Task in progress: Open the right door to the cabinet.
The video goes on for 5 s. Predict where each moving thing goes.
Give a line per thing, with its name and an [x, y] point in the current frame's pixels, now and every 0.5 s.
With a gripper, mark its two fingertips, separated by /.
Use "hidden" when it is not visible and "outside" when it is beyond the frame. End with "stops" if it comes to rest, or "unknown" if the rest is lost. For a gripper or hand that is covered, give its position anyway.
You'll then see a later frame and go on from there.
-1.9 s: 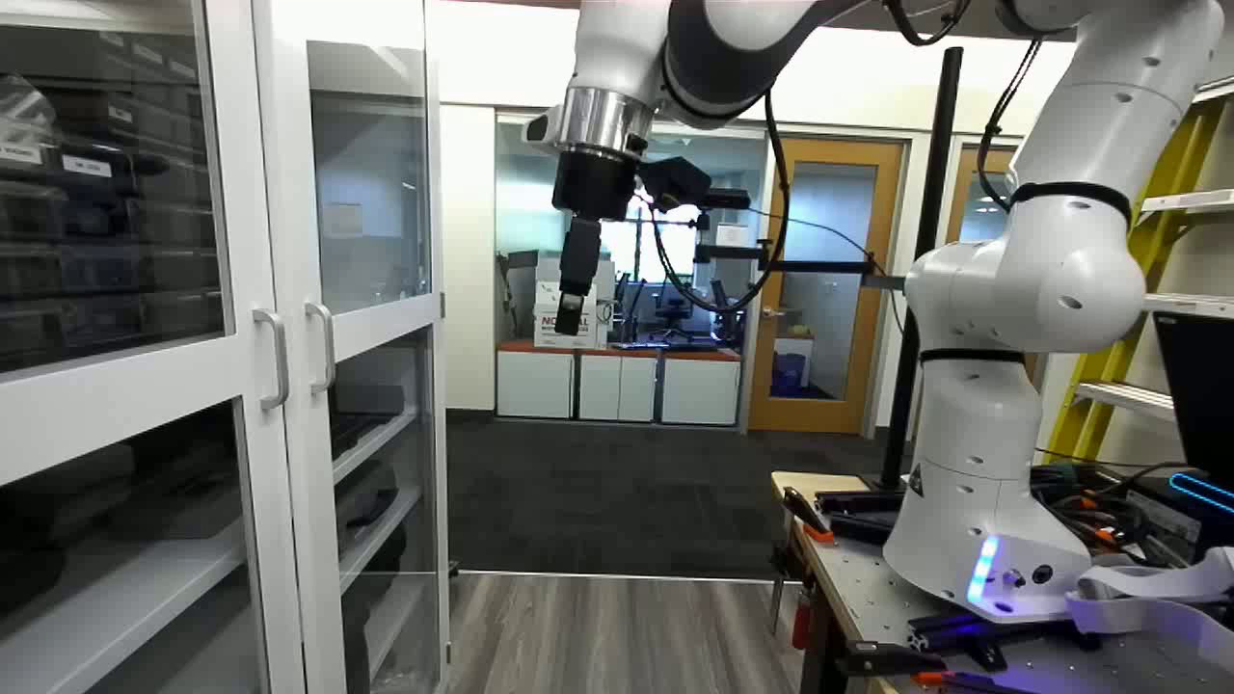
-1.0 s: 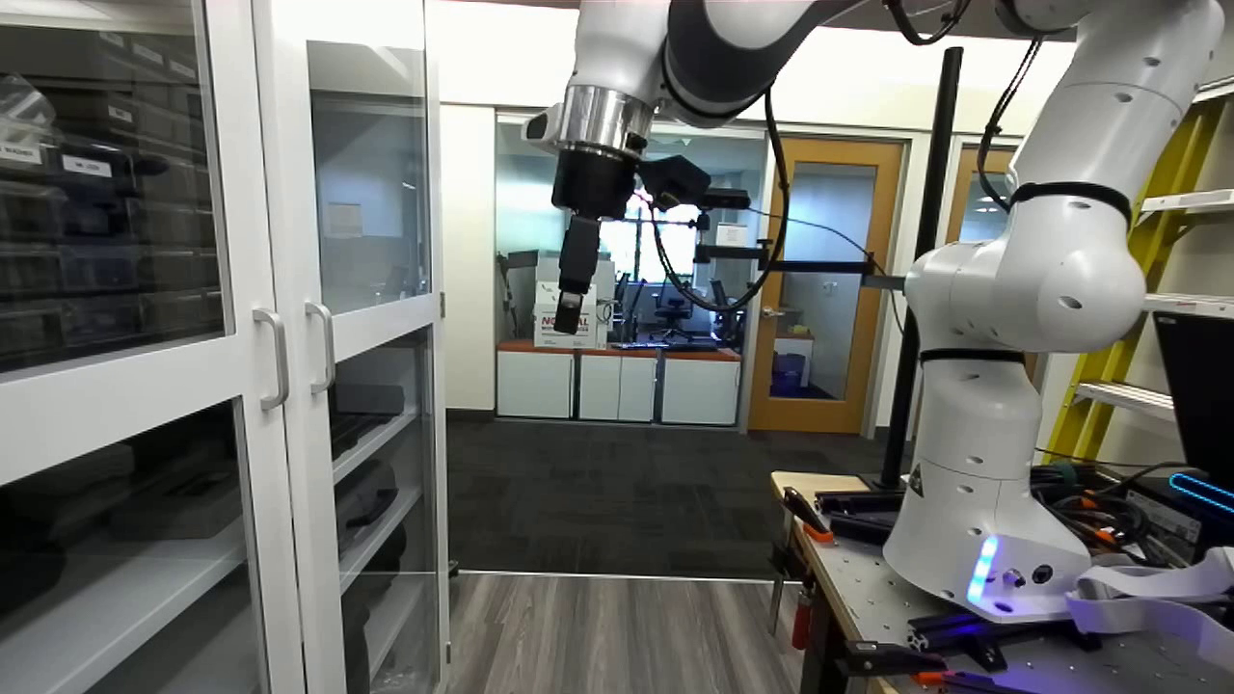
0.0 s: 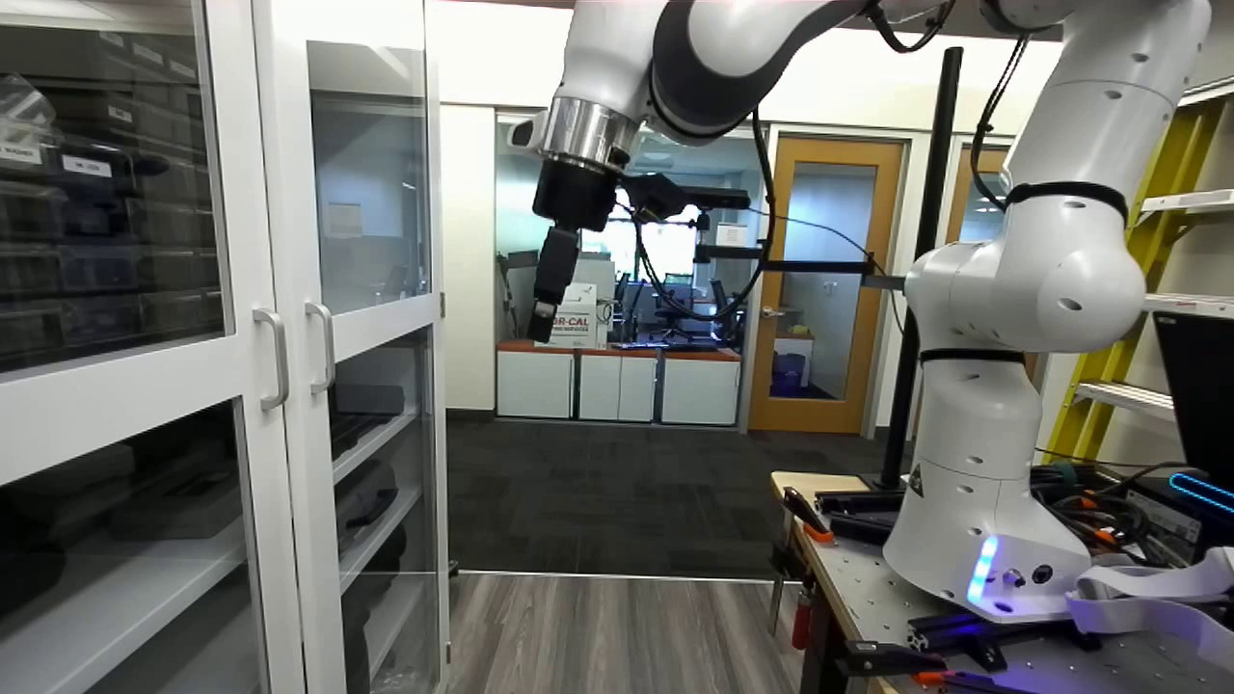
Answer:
gripper: [539, 325]/[535, 339] [491, 322]/[478, 337] [448, 314]/[426, 328] [439, 313]/[415, 327] [436, 318]/[412, 333] [408, 328]/[381, 345] [381, 328]/[348, 345] [364, 327]/[330, 345] [347, 330]/[319, 344] [323, 333]/[312, 338] [322, 335]/[315, 338]

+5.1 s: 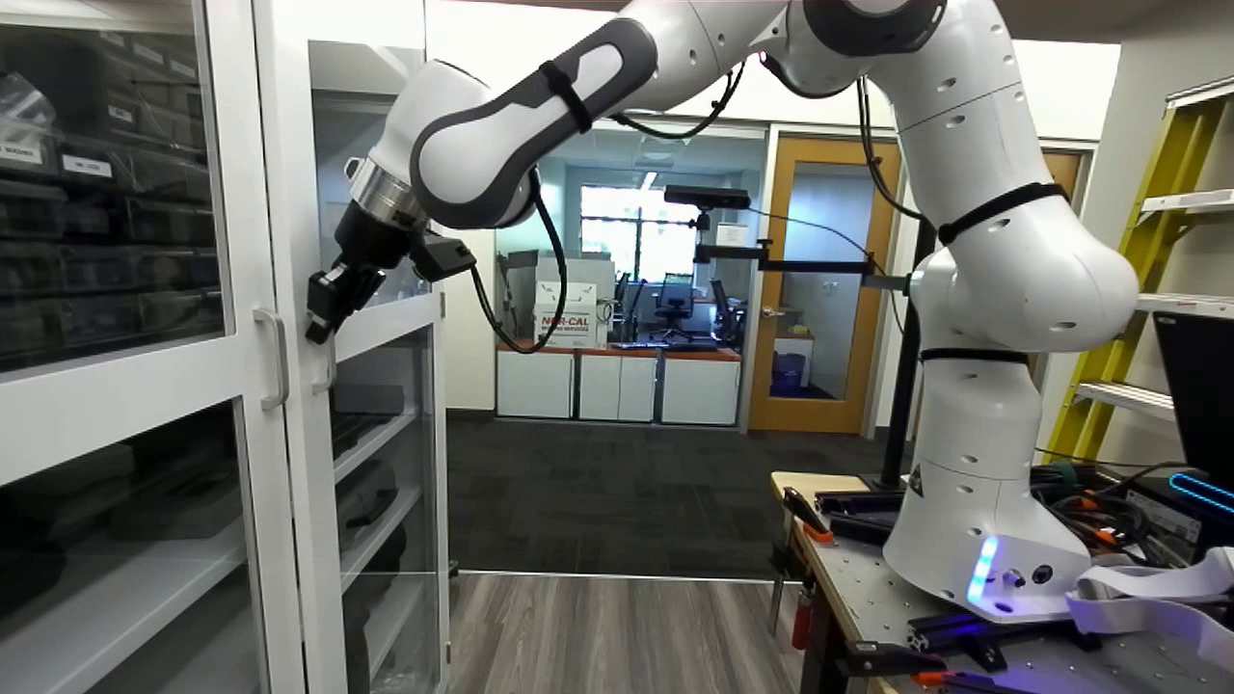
white-framed glass cabinet door: [368, 335] [371, 335] [378, 335] [399, 335] [420, 335] [435, 337] [449, 337] [462, 337] [474, 337] [483, 337] [489, 337]
gripper: [322, 335]/[315, 338] [327, 335]/[320, 338] [342, 336]/[336, 339] [376, 338]/[373, 340] [428, 338]/[427, 340] [457, 338]/[457, 340] [479, 338]/[479, 340] [499, 337]/[499, 339] [520, 332]/[521, 338] [534, 320]/[539, 333] [549, 318]/[553, 330]

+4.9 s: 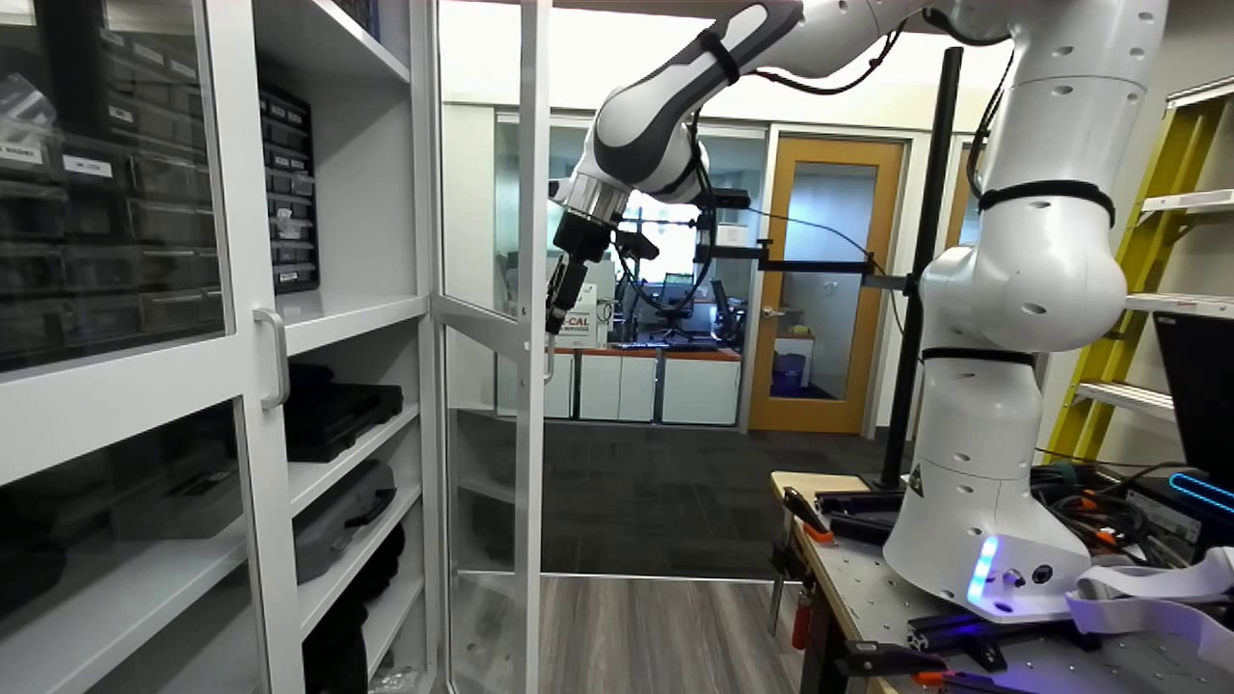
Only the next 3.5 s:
gripper: [546, 319]/[550, 332] [567, 284]/[565, 291] [572, 271]/[564, 278] [579, 258]/[566, 264] [617, 241]/[598, 245] [633, 229]/[618, 230] stops

